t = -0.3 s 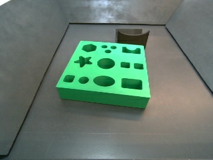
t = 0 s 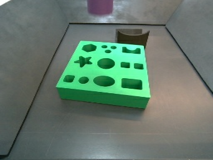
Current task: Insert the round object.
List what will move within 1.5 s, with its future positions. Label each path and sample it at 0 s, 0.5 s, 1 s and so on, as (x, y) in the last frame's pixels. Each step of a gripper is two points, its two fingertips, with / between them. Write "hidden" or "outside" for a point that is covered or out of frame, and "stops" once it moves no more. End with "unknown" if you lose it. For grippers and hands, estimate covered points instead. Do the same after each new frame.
purple cylinder: (100, 1) (104, 17) (107, 37) (109, 46)
robot gripper: outside (93, 19)/(117, 20) (96, 32)/(118, 34) (99, 41)/(120, 45)

